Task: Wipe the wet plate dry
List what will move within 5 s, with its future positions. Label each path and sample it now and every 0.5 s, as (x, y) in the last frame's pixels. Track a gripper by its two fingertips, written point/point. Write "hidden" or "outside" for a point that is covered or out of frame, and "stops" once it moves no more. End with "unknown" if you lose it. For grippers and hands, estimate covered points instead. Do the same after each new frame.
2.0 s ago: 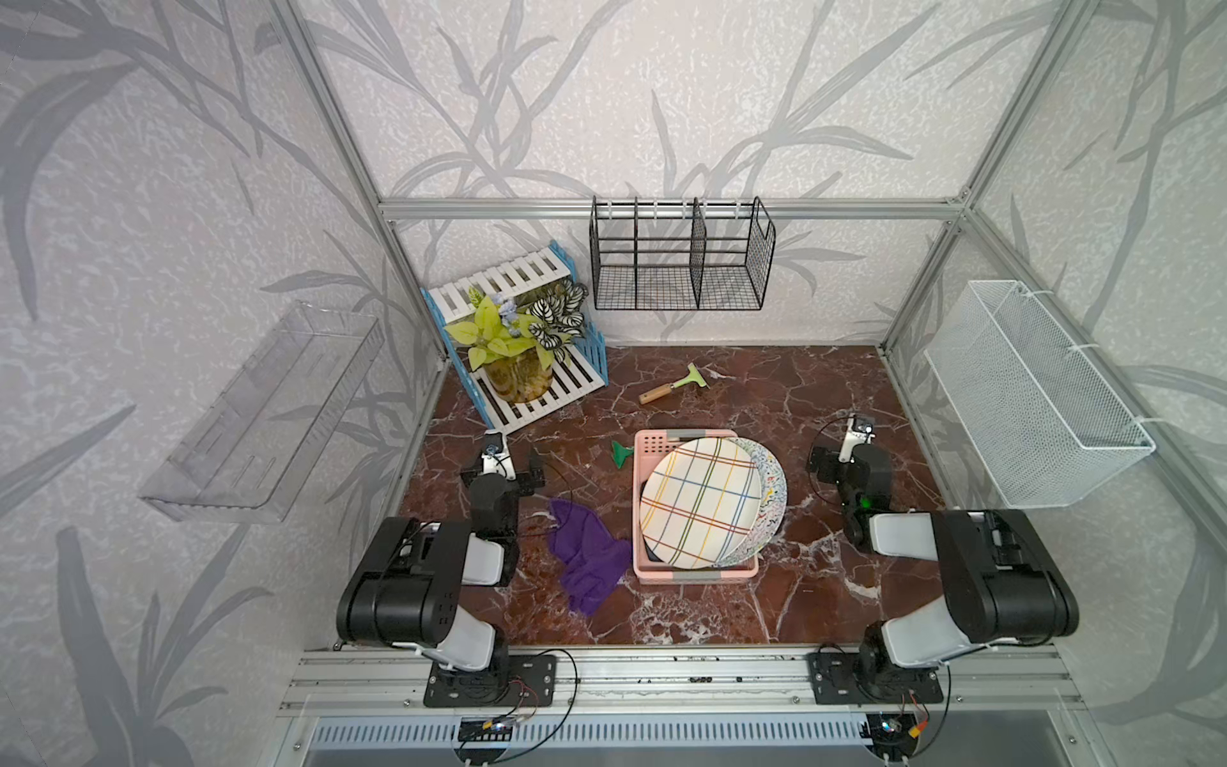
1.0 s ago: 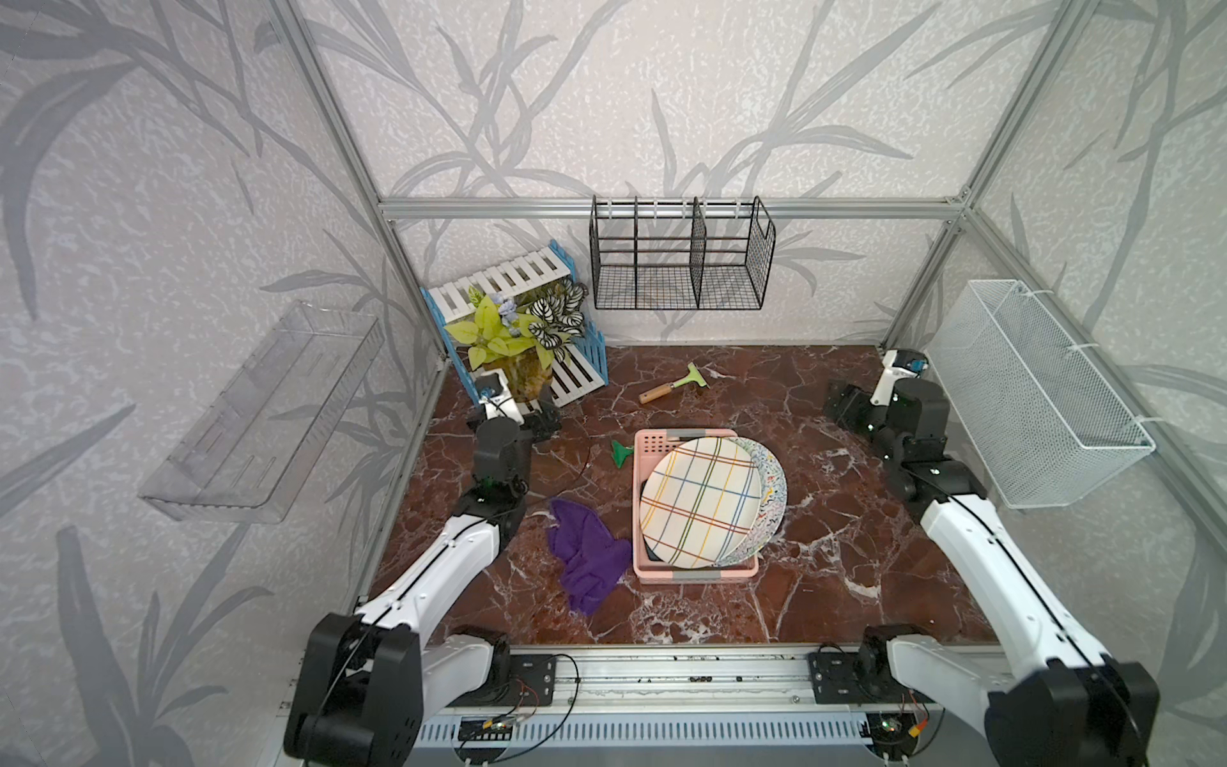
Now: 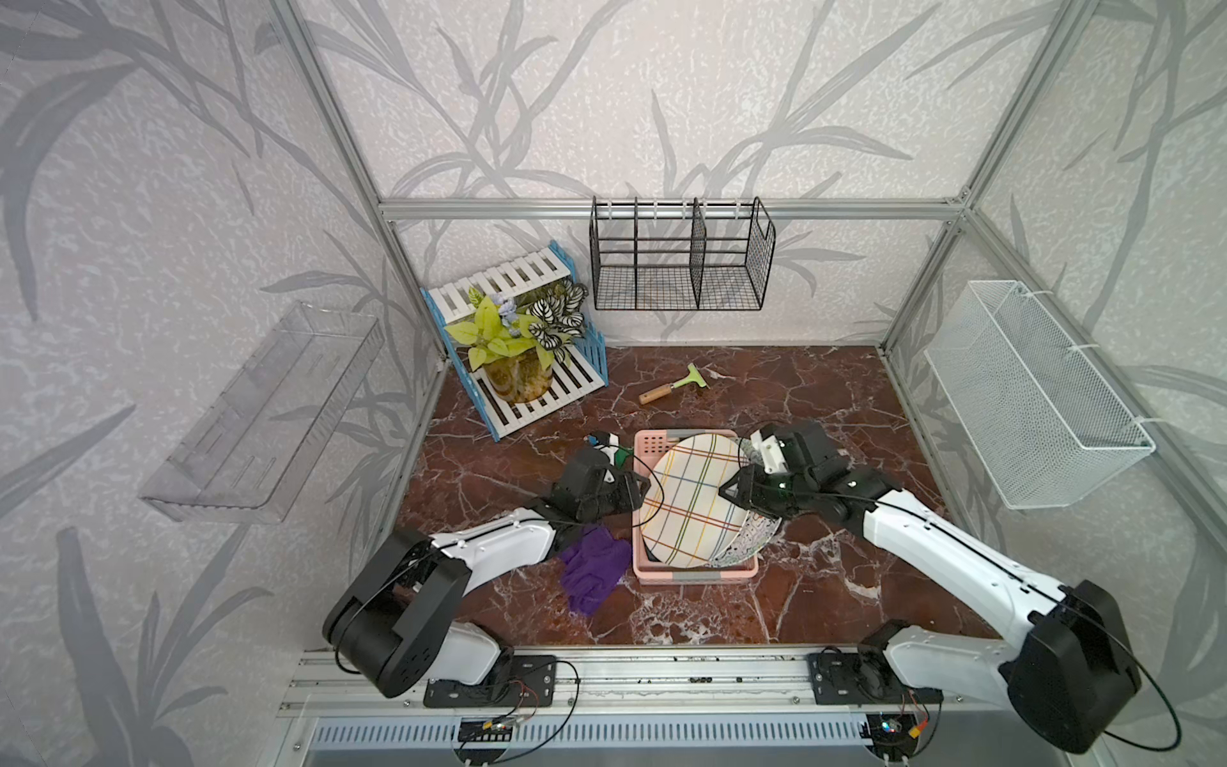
white plaid round plate: (696, 500) (693, 489) (719, 468) (694, 468) (681, 441) (674, 426) (683, 410) (701, 398) (700, 409) (763, 346) (745, 315)
purple cloth: (589, 554) (589, 555) (589, 558) (591, 439) (669, 449) (638, 414) (674, 405) (679, 422) (682, 413) (638, 372) (643, 334)
left gripper: (633, 479)/(648, 491) (614, 491)/(631, 501) (598, 546)/(613, 554) (592, 437)/(598, 441) (677, 443)/(679, 449) (645, 405)/(647, 411) (686, 402)/(688, 408) (692, 419)/(694, 425) (701, 410)/(702, 415) (640, 354)/(644, 359) (633, 288)/(637, 293)
right gripper: (719, 491)/(734, 500) (713, 486)/(720, 492) (738, 474)/(744, 479) (717, 474)/(723, 479) (704, 447)/(711, 454) (699, 436)/(706, 444) (711, 422)/(716, 430) (720, 409)/(726, 416) (724, 417)/(730, 425) (786, 368)/(790, 376) (770, 343)/(776, 351)

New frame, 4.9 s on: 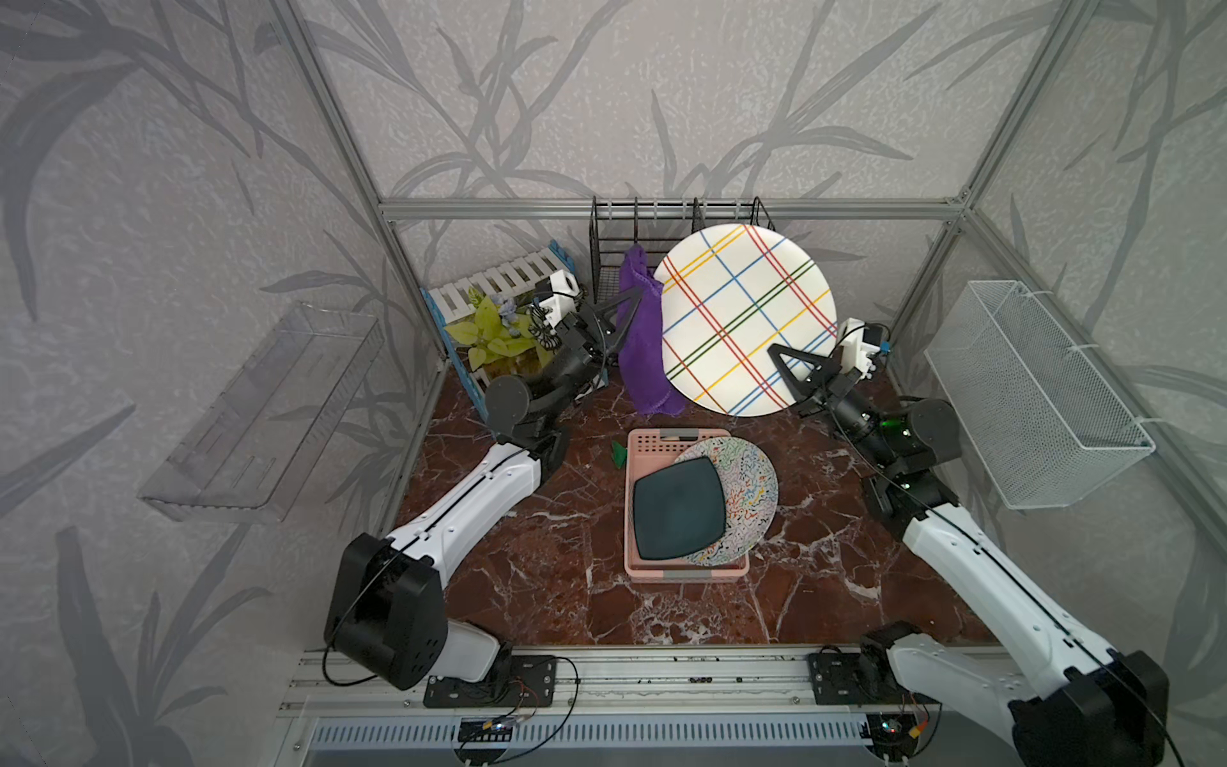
white plaid round plate: (744, 320) (748, 293) (711, 285) (681, 262) (686, 270) (669, 330) (667, 351) (699, 316) (702, 290) (674, 274) (746, 270)
purple cloth: (646, 336) (631, 328) (654, 316) hidden hidden (639, 326) (688, 357) (635, 331) (630, 325) (637, 306) (623, 322)
left gripper: (638, 290)/(642, 295) (610, 280)/(615, 284) (642, 273)/(648, 278) (645, 270)/(651, 274) (659, 276)/(665, 281) (656, 289)/(661, 295) (711, 339)/(713, 345) (647, 311)/(650, 316) (609, 295)/(614, 300) (607, 264)/(613, 270) (621, 275)/(626, 281)
right gripper: (769, 347)/(774, 355) (776, 326)/(782, 334) (747, 319)/(753, 327) (722, 300)/(727, 309) (721, 300)/(726, 308) (696, 345)/(703, 353) (706, 368)/(711, 376) (733, 338)/(739, 346) (735, 316)/(741, 324) (711, 306)/(717, 314) (771, 300)/(777, 307)

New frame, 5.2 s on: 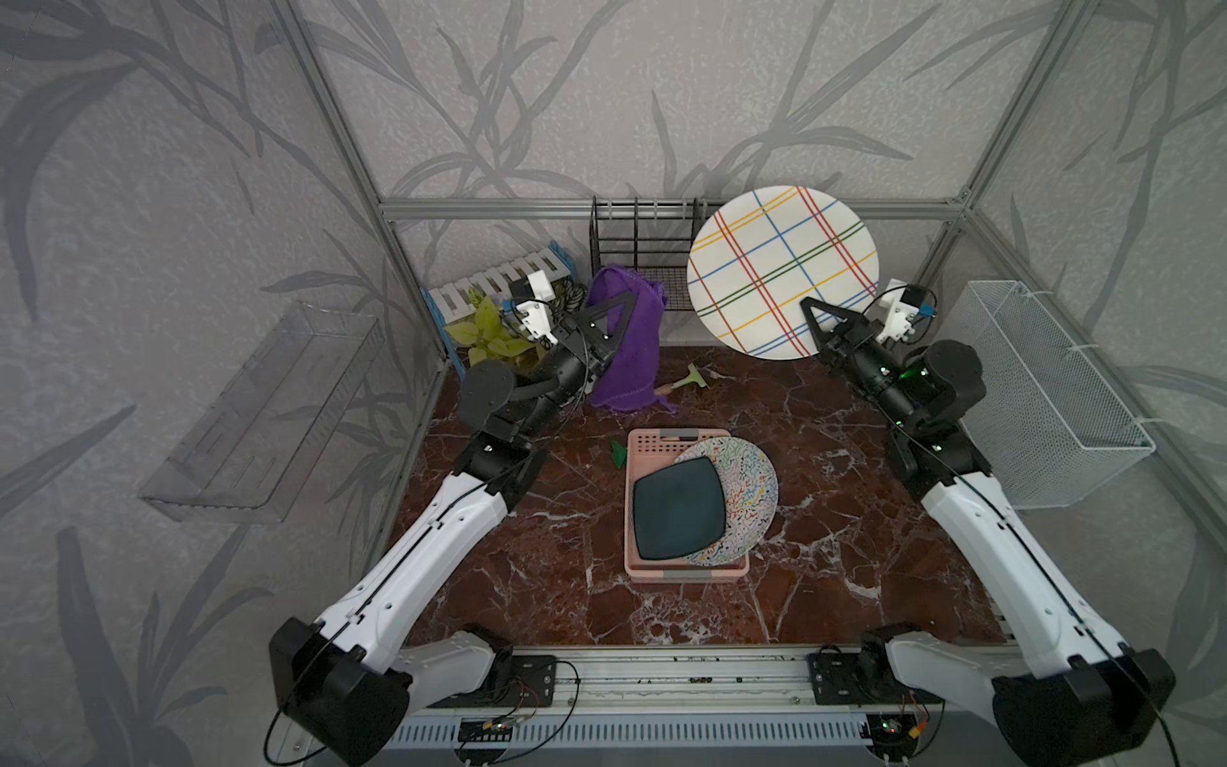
white plaid round plate: (782, 272) (845, 398) (796, 421) (773, 433) stops
dark teal square plate: (679, 508) (679, 508) (679, 508) (679, 508) (679, 508) (678, 508) (674, 501) (668, 470) (661, 423) (651, 432) (681, 404)
multicolored speckled round plate: (717, 500) (717, 500) (717, 500) (717, 500) (717, 500) (716, 500) (699, 501) (686, 502) stops
purple cloth: (625, 339) (616, 381) (613, 394) (600, 410) (580, 456) (591, 508) (594, 497) (599, 467) (617, 439) (614, 414) (643, 419)
left gripper: (631, 290)/(637, 295) (629, 338)/(633, 344) (624, 350)/(628, 356) (613, 369)/(617, 375) (595, 422)/(601, 428) (605, 480)/(611, 485) (606, 471)/(612, 476) (608, 446)/(613, 452) (630, 426)/(634, 432) (629, 400)/(633, 406) (662, 409)/(666, 415)
right gripper: (801, 299)/(807, 307) (854, 414)/(858, 422) (806, 433)/(812, 440) (790, 449)/(798, 458) (786, 458)/(798, 470) (716, 490)/(728, 499) (694, 495)/(702, 501) (690, 470)/(696, 475) (684, 430)/(690, 436) (678, 437)/(684, 443) (704, 413)/(710, 419)

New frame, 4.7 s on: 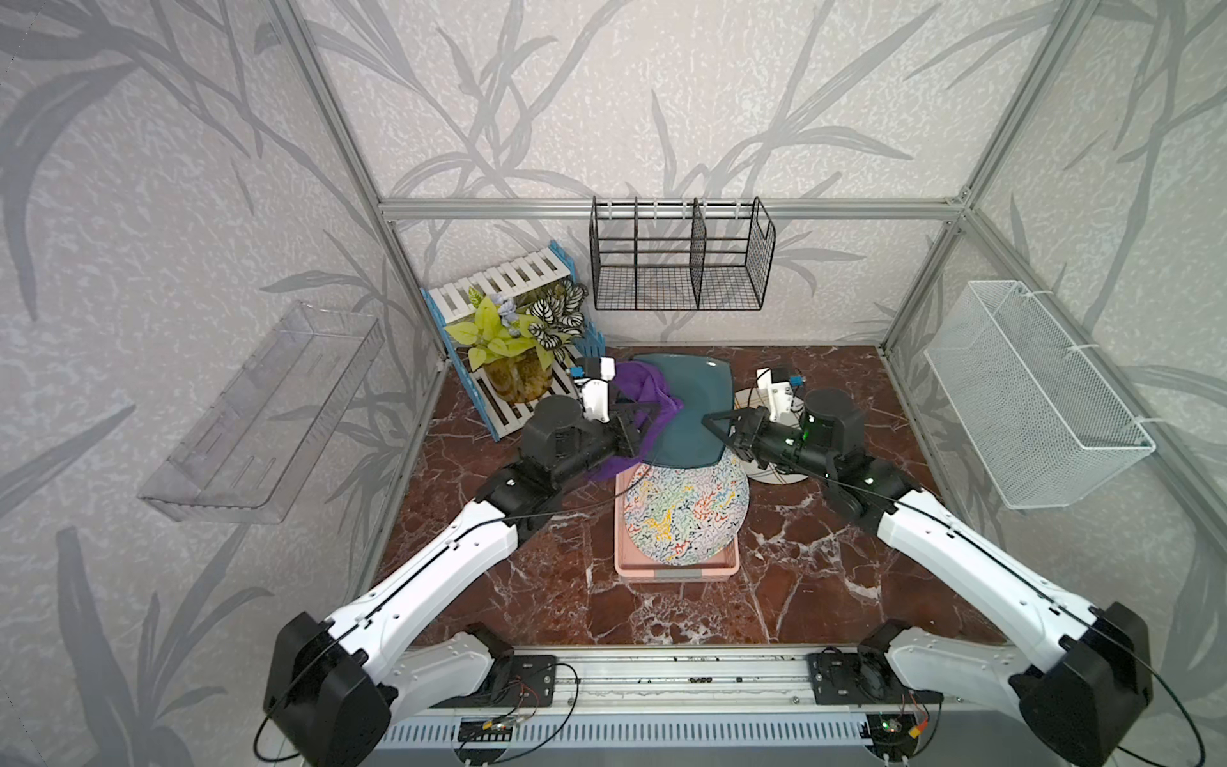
dark teal square plate: (679, 410) (683, 399) (683, 359) (685, 317) (674, 306) (669, 338) (674, 359) (655, 383) (640, 391) (652, 380) (659, 373)
purple cloth: (637, 416) (648, 422) (644, 383) (647, 356) (661, 341) (628, 337) (603, 362) (645, 384) (629, 369) (632, 375) (656, 377)
left gripper: (652, 410)/(656, 416) (671, 408)/(675, 414) (642, 353)/(647, 359) (626, 312)/(632, 318) (641, 301)/(647, 307) (628, 303)/(633, 308) (619, 325)/(624, 330) (667, 369)/(671, 375) (645, 353)/(649, 359) (649, 358)/(653, 364) (676, 366)/(680, 372)
right gripper: (702, 418)/(707, 424) (706, 408)/(711, 414) (710, 379)/(716, 385) (716, 344)/(722, 352) (710, 330)/(716, 338) (706, 353)/(712, 360) (706, 366)/(712, 372) (692, 390)/(698, 396) (672, 394)/(678, 401) (682, 382)/(687, 389) (694, 380)/(700, 386)

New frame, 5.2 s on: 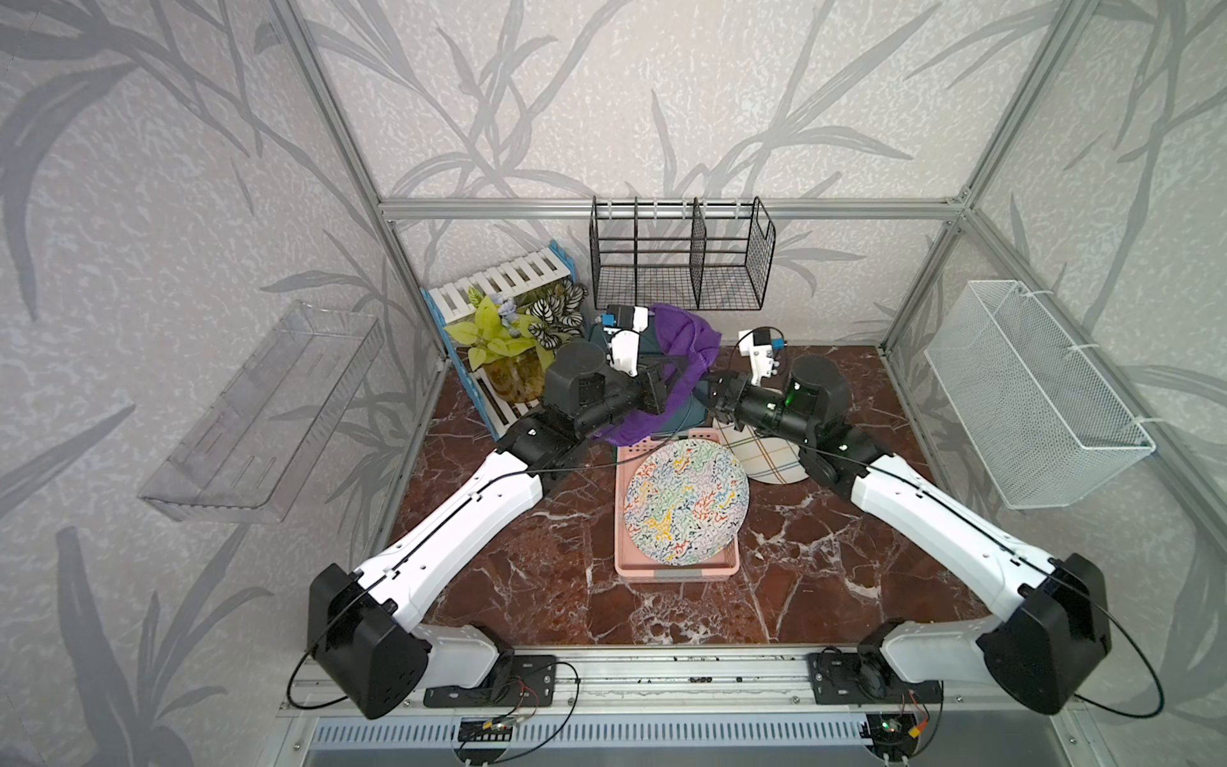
dark teal square plate: (654, 376) (722, 292) (656, 299) (656, 290) (682, 309) (705, 360) (702, 385) (757, 380) (798, 424) (777, 430) (769, 432)
purple cloth: (663, 372) (610, 346) (637, 352) (649, 343) (628, 364) (617, 375) (679, 397) (702, 374) (637, 410) (624, 416) (605, 448)
left gripper: (683, 362)/(686, 368) (601, 307)/(607, 311) (622, 309)/(627, 314) (636, 295)/(642, 300) (622, 311)/(628, 315) (631, 331)/(636, 336) (725, 374)/(727, 380) (700, 345)/(702, 351) (644, 374)/(648, 380) (635, 382)/(639, 388) (613, 415)/(618, 421)
right gripper: (692, 385)/(698, 391) (753, 316)/(759, 324) (692, 316)/(698, 324) (693, 310)/(699, 318) (723, 302)/(728, 308) (745, 341)/(749, 348) (742, 368)/(746, 376) (794, 372)/(798, 380) (836, 430)/(840, 435) (809, 430)/(814, 436) (795, 431)/(803, 439)

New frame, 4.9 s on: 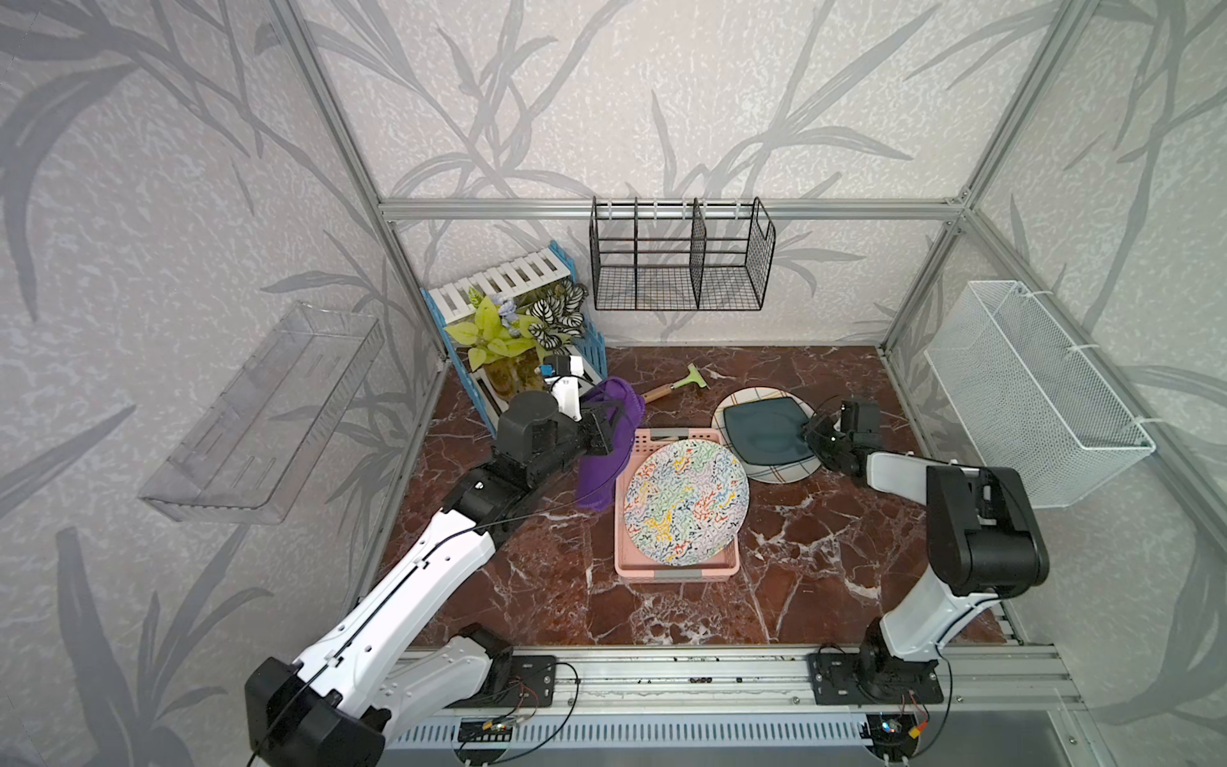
multicolored speckled round plate: (686, 502) (686, 502) (685, 500) (678, 493) (663, 465) (644, 443) (635, 451) (636, 446) (690, 397) (736, 328) (650, 357)
purple cloth: (608, 441) (585, 493) (598, 505) (603, 480) (648, 461) (666, 442) (615, 417) (612, 404) (660, 422) (598, 374) hidden
left gripper: (615, 408)/(619, 414) (600, 458)/(606, 464) (613, 475)/(619, 481) (613, 452)/(619, 457) (657, 436)/(661, 442) (672, 420)/(675, 426) (612, 394)/(616, 400) (617, 381)/(621, 387) (665, 405)/(669, 410) (583, 337)/(589, 341) (606, 355)/(612, 360)
right gripper: (798, 431)/(805, 439) (774, 426)/(790, 441) (727, 478)/(740, 488) (719, 479)/(728, 486) (711, 462)/(716, 468) (697, 446)/(703, 452) (683, 449)/(689, 455) (686, 444)/(692, 451) (729, 408)/(734, 414) (786, 362)/(792, 370) (707, 378)/(713, 385)

